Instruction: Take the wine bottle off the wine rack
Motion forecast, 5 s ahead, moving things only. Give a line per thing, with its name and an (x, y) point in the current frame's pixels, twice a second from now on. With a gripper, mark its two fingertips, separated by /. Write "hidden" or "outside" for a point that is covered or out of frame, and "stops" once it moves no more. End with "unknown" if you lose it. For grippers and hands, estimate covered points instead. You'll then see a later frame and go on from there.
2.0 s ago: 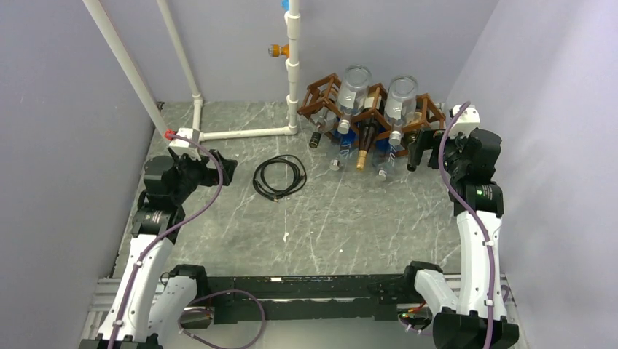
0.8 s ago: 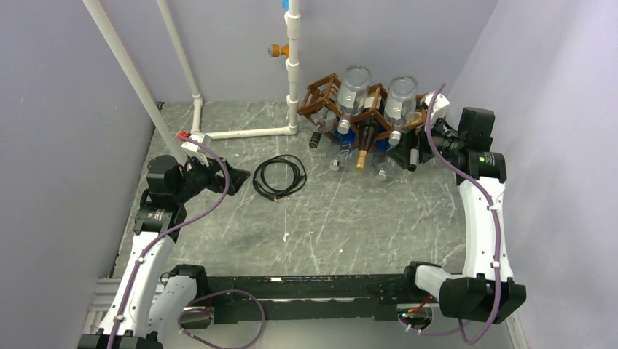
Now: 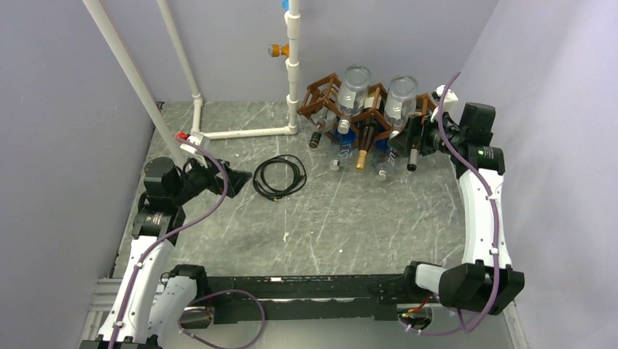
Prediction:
clear glass bottle: (400, 107) (400, 107) (400, 107) (400, 107) (400, 107) (400, 107) (401, 108) (405, 109) (399, 115) (378, 127) (358, 141)
robot's left gripper: (229, 163)/(250, 173) (229, 163)/(250, 173) (229, 163)/(250, 173) (229, 163)/(250, 173) (229, 163)/(250, 173) (229, 163)/(250, 173) (229, 163)/(250, 173) (229, 163)/(250, 173) (230, 163)/(251, 173) (237, 163)/(255, 176) (259, 172)/(271, 193)
robot's right gripper: (389, 141)/(412, 136) (388, 135)/(411, 138) (389, 127)/(408, 133) (387, 124)/(402, 131) (384, 126)/(397, 132) (387, 127)/(395, 131) (391, 126)/(398, 130) (394, 131)/(401, 135) (398, 129)/(405, 133) (391, 135)/(398, 137) (368, 172)/(374, 169)

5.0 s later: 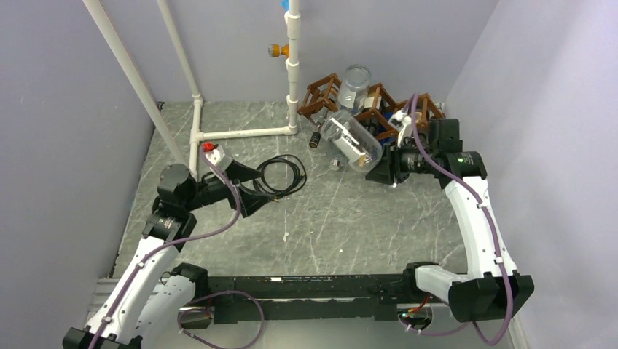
clear glass bottle: (355, 145) (342, 199) (348, 216) (348, 224) (347, 225) (345, 226) (340, 225) (331, 223) (327, 223) stops
robot's left gripper: (261, 173)/(273, 195) (277, 191)/(289, 216) (273, 205)/(289, 215) (275, 215)/(292, 223) (291, 231)/(303, 257) (298, 229)/(310, 256) (301, 227)/(315, 252) (300, 228)/(314, 253) (298, 227)/(314, 252) (299, 221)/(317, 247) (299, 213)/(321, 238)
robot's right gripper: (366, 176)/(372, 172) (368, 213)/(371, 205) (377, 218)/(377, 208) (378, 217)/(376, 206) (377, 214)/(373, 204) (373, 213)/(369, 203) (367, 215)/(361, 201) (361, 218)/(352, 195) (347, 216)/(338, 189) (356, 201)/(356, 169) (372, 185)/(383, 164)

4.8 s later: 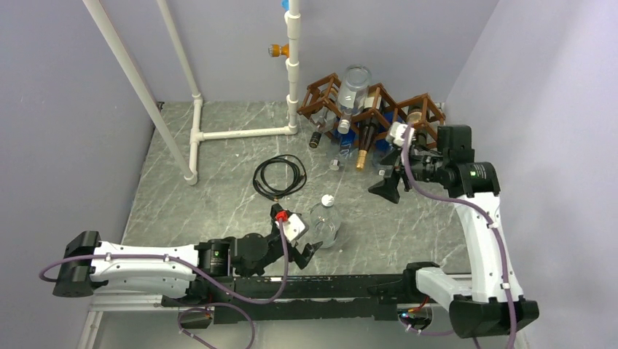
clear glass bottle: (325, 223) (325, 223) (325, 223) (325, 223) (325, 223) (325, 223) (323, 222) (318, 221) (303, 212) (277, 193) (253, 178)
robot's left gripper: (301, 215)/(322, 241) (292, 201)/(315, 220) (295, 188)/(323, 196) (324, 185)/(356, 198) (316, 195)/(343, 208) (316, 199)/(338, 208) (319, 200)/(336, 207) (321, 202)/(332, 206) (297, 192)/(308, 196) (265, 171)/(277, 173) (241, 154)/(253, 154)
robot's right gripper: (369, 189)/(379, 163) (376, 177)/(387, 160) stops

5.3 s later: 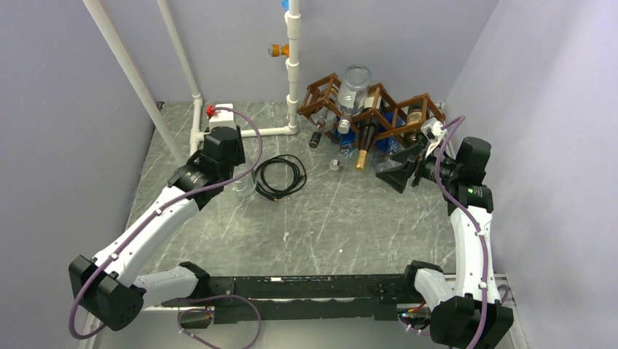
clear glass bottle: (239, 171) (231, 166) (228, 161) stops
robot's left gripper: (226, 145)/(237, 144) (217, 139)/(227, 138) (215, 134)/(225, 132) (210, 128)/(226, 126) (202, 107)/(233, 104) (227, 125)/(254, 135) (243, 145)/(265, 156) (247, 146)/(267, 157) stops
robot's right gripper: (377, 172)/(390, 156) (377, 172)/(391, 155) (377, 172)/(391, 155) (377, 172)/(391, 155) (377, 172)/(392, 155) (380, 173)/(396, 156) (386, 162)/(404, 146) (377, 145)/(395, 132) (341, 129)/(364, 121) (338, 109)/(365, 112) (336, 112)/(356, 116)

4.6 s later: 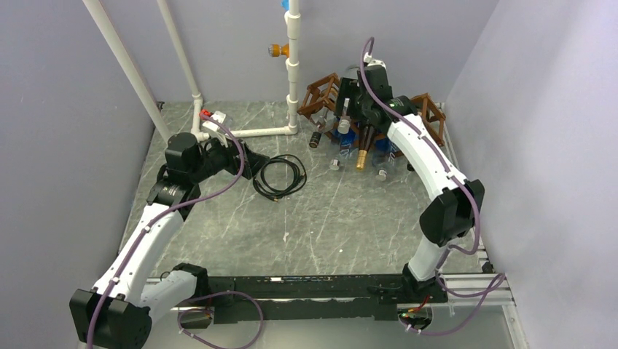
clear glass bottle: (352, 96) (352, 96) (352, 96) (352, 96) (353, 96) (353, 95) (352, 94) (349, 93) (342, 101) (345, 115) (336, 135)
robot's right gripper: (337, 109)/(362, 112) (335, 112)/(354, 116) (335, 114)/(352, 118) (334, 116)/(350, 120) (335, 119)/(348, 122) (342, 119)/(351, 122) (345, 119)/(354, 120) (345, 118)/(355, 118) (346, 128)/(355, 127) (351, 143)/(360, 141) (350, 160)/(357, 155)

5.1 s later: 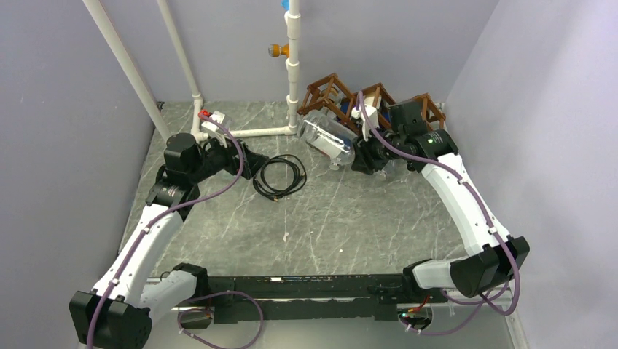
clear glass bottle: (333, 141) (335, 161) (342, 176) (345, 189) (347, 199) (349, 207) (349, 208) (346, 209) (342, 208) (337, 208) (336, 207)
robot's right gripper: (352, 167)/(358, 160) (364, 185)/(366, 176) (375, 187)/(376, 177) (381, 189)/(379, 179) (379, 192)/(376, 182) (381, 196)/(377, 186) (380, 197)/(376, 188) (376, 199)/(370, 186) (372, 203)/(362, 183) (359, 200)/(349, 179) (351, 197)/(341, 175)

